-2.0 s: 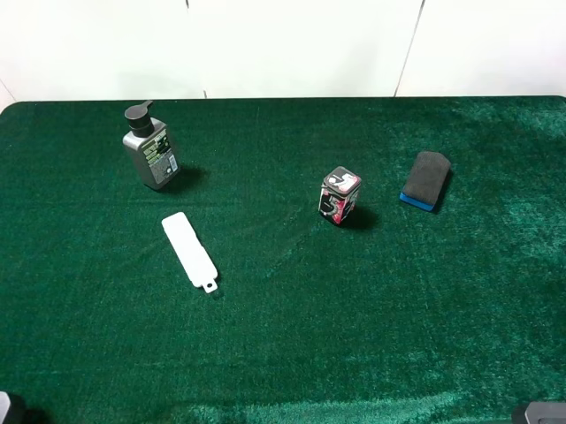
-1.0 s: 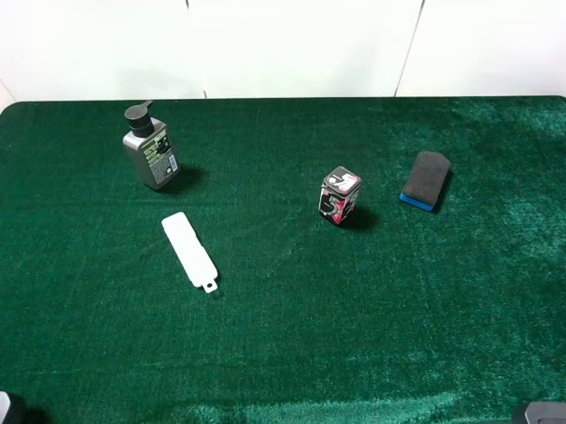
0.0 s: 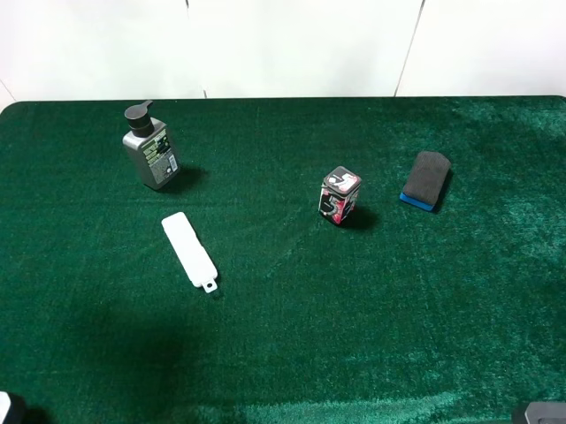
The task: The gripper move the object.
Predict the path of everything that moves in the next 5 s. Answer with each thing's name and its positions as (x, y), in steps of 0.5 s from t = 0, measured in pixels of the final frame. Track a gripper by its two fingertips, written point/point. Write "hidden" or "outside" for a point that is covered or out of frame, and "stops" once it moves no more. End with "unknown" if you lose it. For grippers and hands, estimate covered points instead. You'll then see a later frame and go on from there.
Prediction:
grey pump bottle: (151, 148) (151, 148) (151, 148) (151, 148) (151, 148) (152, 149) (153, 149) (153, 148) (157, 99) (168, 85) (216, 86)
black robot gripper: outside (0, 92)/(28, 109) (54, 86)/(111, 107) (112, 109)/(163, 132) (121, 132)/(169, 156) (129, 145)/(168, 166) (140, 149)/(159, 160) (140, 148)/(159, 159) (144, 101)/(165, 110) (155, 87)/(176, 97) (204, 89)/(224, 101)

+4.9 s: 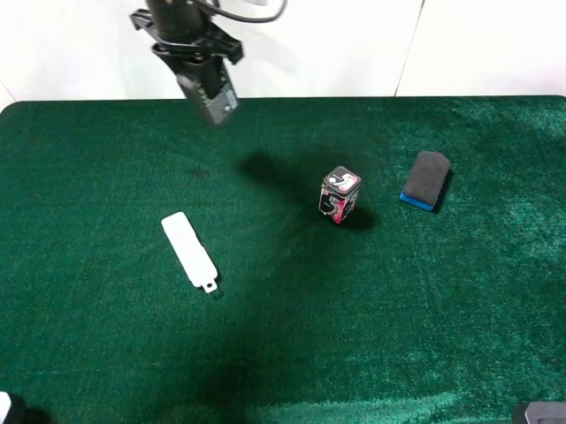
grey pump bottle: (205, 82) (271, 105) (318, 130) (365, 155) (377, 185) (370, 209) (364, 221) (365, 227) stops
black robot gripper: (193, 86)/(213, 97) (262, 106)/(280, 119) (310, 130)/(327, 144) (358, 153)/(375, 169) (370, 185)/(386, 202) (362, 211)/(376, 227) (355, 223)/(368, 240) (333, 210)/(385, 251) (347, 187)/(404, 232) (359, 157)/(424, 201) (358, 88)/(434, 135)

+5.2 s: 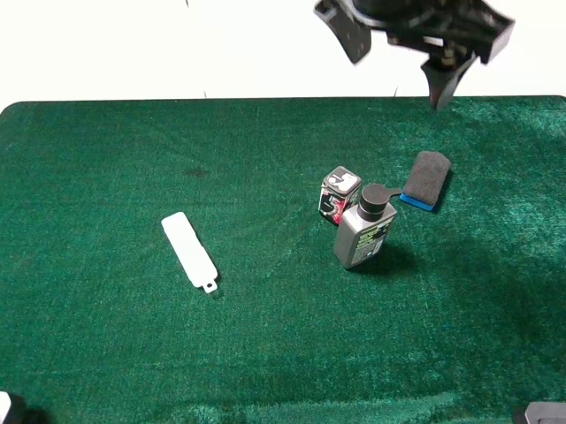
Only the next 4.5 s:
black robot gripper: (356, 62)/(437, 110) (276, 43)/(357, 97) (155, 25)/(242, 82) (40, 104)/(146, 122) outside outside outside outside outside outside

